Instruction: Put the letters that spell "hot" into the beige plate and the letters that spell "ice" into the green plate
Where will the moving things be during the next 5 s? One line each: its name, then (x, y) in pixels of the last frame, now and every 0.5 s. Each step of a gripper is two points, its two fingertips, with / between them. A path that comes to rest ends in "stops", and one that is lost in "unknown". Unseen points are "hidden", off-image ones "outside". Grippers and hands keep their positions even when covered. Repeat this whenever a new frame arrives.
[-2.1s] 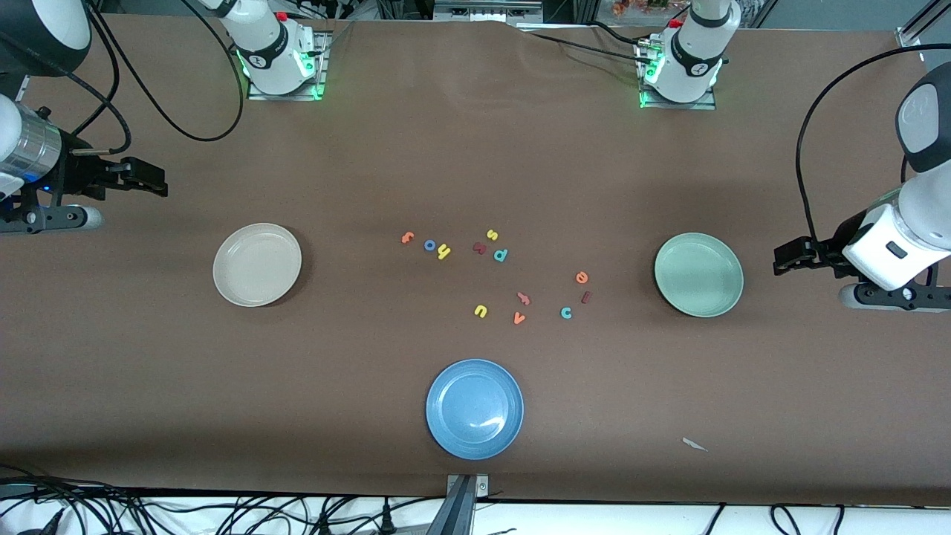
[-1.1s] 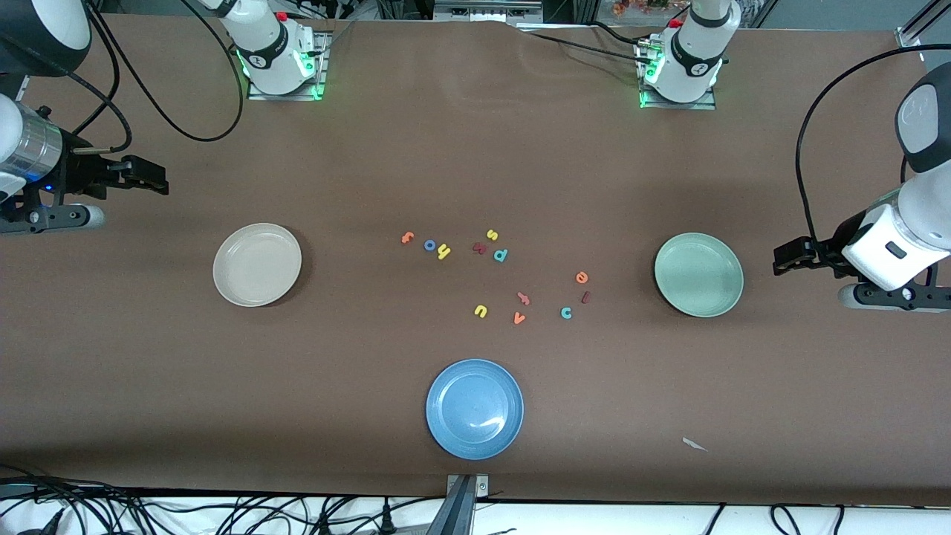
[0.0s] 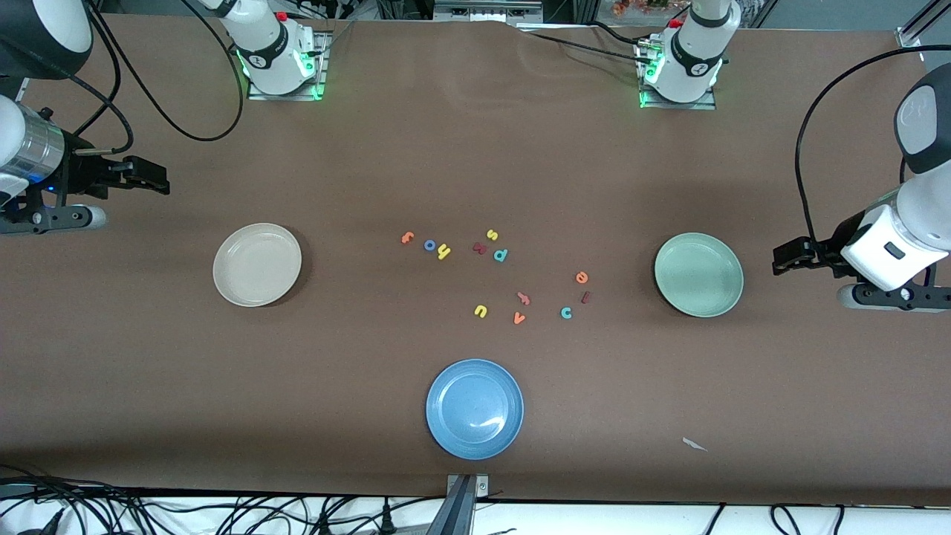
robot's left gripper: (776, 269)/(832, 271) (776, 269)/(832, 271) (776, 269)/(832, 271) (776, 269)/(832, 271) (770, 269)/(826, 272) (714, 274)/(767, 277) (638, 290)/(684, 288) (583, 296)/(623, 287) (570, 288)/(608, 280) (560, 284)/(596, 276) (563, 281)/(596, 274)
robot's right gripper: (110, 193)/(166, 189) (110, 193)/(166, 189) (111, 193)/(167, 189) (113, 194)/(168, 189) (172, 208)/(225, 206) (217, 219)/(267, 218) (285, 235)/(331, 238) (334, 231)/(376, 237) (345, 226)/(384, 237) (376, 219)/(412, 232) (383, 224)/(416, 238)

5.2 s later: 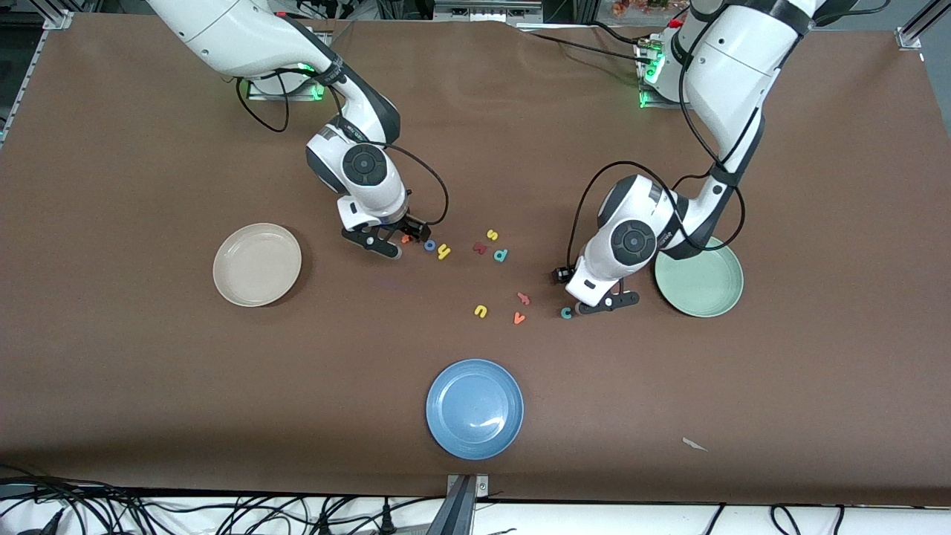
orange letter t: (407, 238) (407, 238) (407, 238) (403, 238) (379, 241) (335, 249) (289, 257) stops
robot's left gripper: (561, 279)/(592, 272) (565, 277)/(585, 273) (571, 277)/(584, 275) (573, 279)/(585, 277) (628, 273)/(640, 272) (686, 266)/(698, 267) (677, 262)/(699, 264) (636, 278)/(677, 280) (581, 285)/(620, 290) (572, 283)/(609, 289) (577, 288)/(599, 291)
robot's right gripper: (384, 224)/(417, 238) (384, 228)/(415, 242) (393, 232)/(413, 240) (400, 234)/(409, 238) (387, 237)/(397, 240) (308, 242)/(319, 244) (243, 246)/(256, 247) (243, 240)/(283, 243) (322, 224)/(359, 235) (370, 223)/(402, 243) (402, 220)/(431, 241)

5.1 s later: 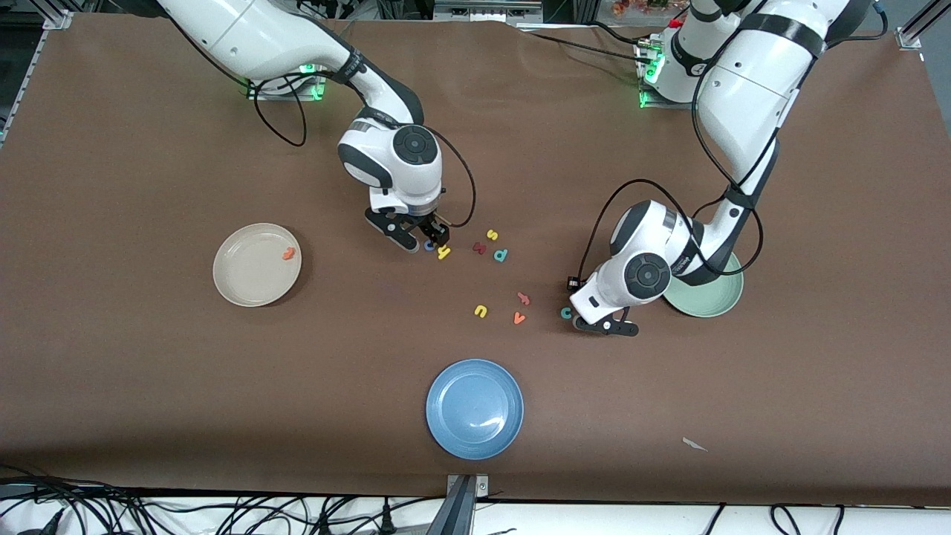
blue letter o: (429, 245) (429, 245) (429, 245) (426, 245) (423, 244) (421, 244) (397, 253) hidden hidden (266, 260) (266, 260)
robot's left gripper: (577, 289)/(598, 292) (582, 291)/(591, 292) (585, 291)/(589, 292) (606, 295)/(610, 295) (692, 274)/(696, 275) (716, 269)/(720, 270) (698, 268)/(724, 277) (612, 285)/(652, 280) (562, 307)/(597, 291) (547, 314)/(580, 302) (551, 312)/(575, 306)
robot's right gripper: (405, 222)/(433, 243) (407, 224)/(434, 246) (408, 229)/(434, 250) (413, 234)/(433, 250) (417, 238)/(429, 248) (418, 241)/(427, 248) (394, 249)/(404, 255) (328, 247)/(339, 252) (266, 248)/(278, 249) (239, 247)/(263, 250) (261, 238)/(297, 247)

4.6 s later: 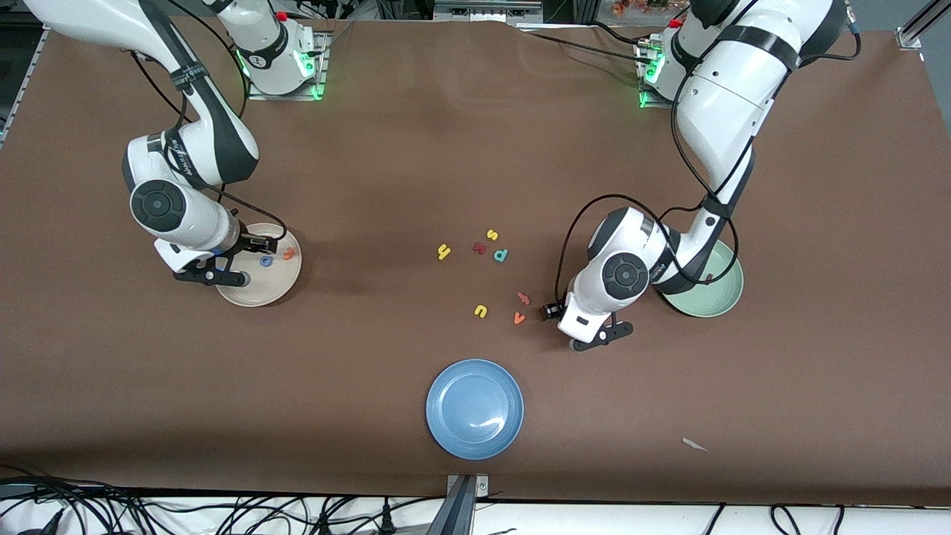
robot's left gripper: (548, 313)/(579, 303) (551, 312)/(575, 307) (560, 313)/(569, 311) (573, 313)/(582, 311) (651, 282)/(662, 282) (708, 258)/(718, 260) (697, 250)/(706, 252) (696, 252)/(726, 259) (730, 255)/(775, 264) (782, 252)/(837, 260) (793, 240)/(850, 246)
robot's right gripper: (236, 246)/(266, 250) (283, 234)/(317, 245) (354, 223)/(385, 241) (401, 234)/(425, 256) (417, 238)/(440, 262) (434, 241)/(455, 265) (438, 250)/(452, 265) (441, 254)/(449, 263) (405, 264)/(413, 271) (330, 253)/(340, 258) (258, 253)/(270, 255)

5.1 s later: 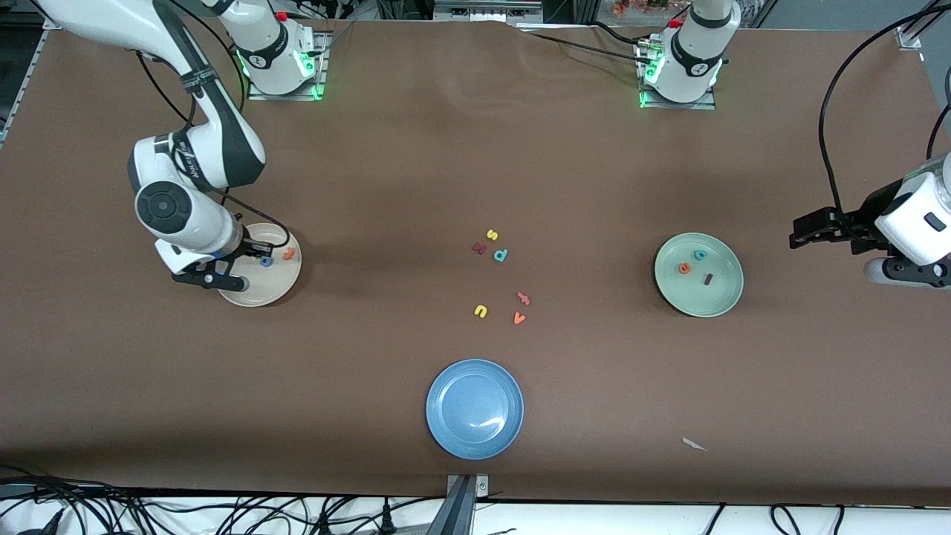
robot's left gripper: (793, 242)/(850, 248) (795, 250)/(854, 255) (797, 260)/(855, 264) stops
robot's right gripper: (246, 252)/(257, 254) (232, 248)/(267, 255) (212, 244)/(255, 253) (178, 227)/(228, 235) (167, 221)/(220, 226) (163, 228)/(217, 232) (139, 221)/(197, 224) (131, 223)/(189, 223) (137, 221)/(193, 221) (133, 210)/(190, 211) (132, 213)/(189, 212)

